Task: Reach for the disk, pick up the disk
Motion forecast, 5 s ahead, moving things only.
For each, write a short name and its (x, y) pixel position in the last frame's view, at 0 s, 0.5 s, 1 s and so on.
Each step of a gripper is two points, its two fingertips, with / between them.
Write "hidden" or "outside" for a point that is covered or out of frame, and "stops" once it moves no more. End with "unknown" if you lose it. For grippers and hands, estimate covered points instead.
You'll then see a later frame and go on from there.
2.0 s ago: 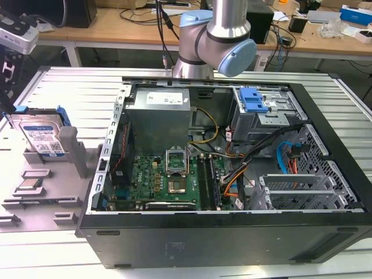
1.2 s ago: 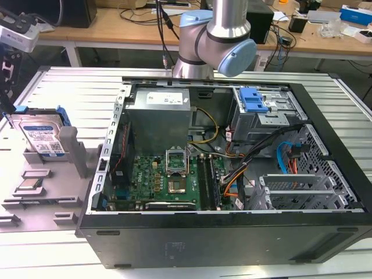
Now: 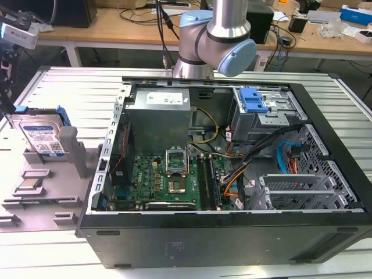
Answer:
gripper: (12, 116)/(12, 116) (12, 116)/(11, 116) (11, 116)/(11, 117) (11, 117)/(11, 117) (11, 117)/(11, 117) (11, 117)/(11, 117) (13, 115)/(10, 120) (15, 110)/(6, 123) (16, 108)/(5, 124) (19, 103)/(9, 119) (20, 103)/(10, 118)

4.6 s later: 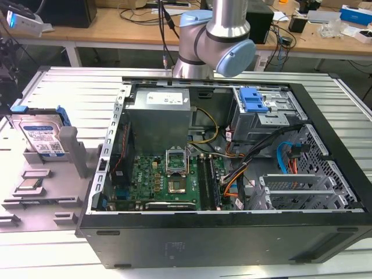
gripper: (19, 103)/(10, 118) (20, 103)/(11, 118) (21, 105)/(12, 120) (22, 106)/(13, 121) (22, 107)/(13, 122) (23, 108)/(14, 124) (24, 110)/(15, 125) (25, 111)/(16, 127) (25, 112)/(17, 128) stops

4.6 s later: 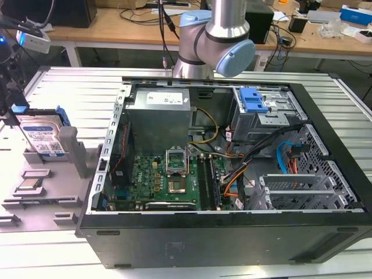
gripper: (26, 113)/(17, 129) (27, 115)/(19, 130) (28, 116)/(20, 132) (30, 118)/(21, 133) (31, 119)/(22, 134) (31, 120)/(23, 135) (33, 119)/(25, 134) (35, 118)/(27, 133) (35, 120)/(28, 134) stops

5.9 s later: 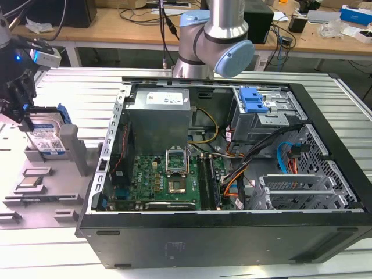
hard disk in blue caddy: (42, 132) (42, 132) (42, 132) (42, 131) (41, 129) (40, 126) (39, 123) (38, 120) (37, 117) (36, 114) (35, 112)
gripper: (36, 125)/(31, 134) (36, 125)/(31, 134) (36, 125)/(31, 134) (36, 125)/(31, 134) (34, 123)/(30, 131) (32, 119)/(28, 128) (31, 116)/(26, 125) (30, 113)/(25, 122) (28, 111)/(23, 120) (27, 107)/(21, 116) (25, 104)/(19, 112)

